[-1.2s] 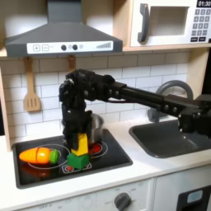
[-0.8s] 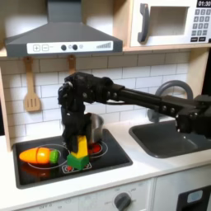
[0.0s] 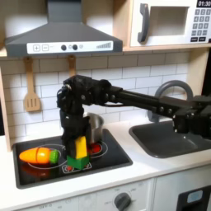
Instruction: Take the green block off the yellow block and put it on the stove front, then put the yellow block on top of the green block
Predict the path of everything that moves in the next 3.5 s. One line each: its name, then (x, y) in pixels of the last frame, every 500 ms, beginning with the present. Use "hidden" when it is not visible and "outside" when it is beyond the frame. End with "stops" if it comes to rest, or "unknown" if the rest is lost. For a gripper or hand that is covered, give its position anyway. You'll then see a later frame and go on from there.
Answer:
gripper: (76, 145) (76, 145) (76, 140) (75, 136) (78, 129) (93, 121) (116, 125) (127, 134)

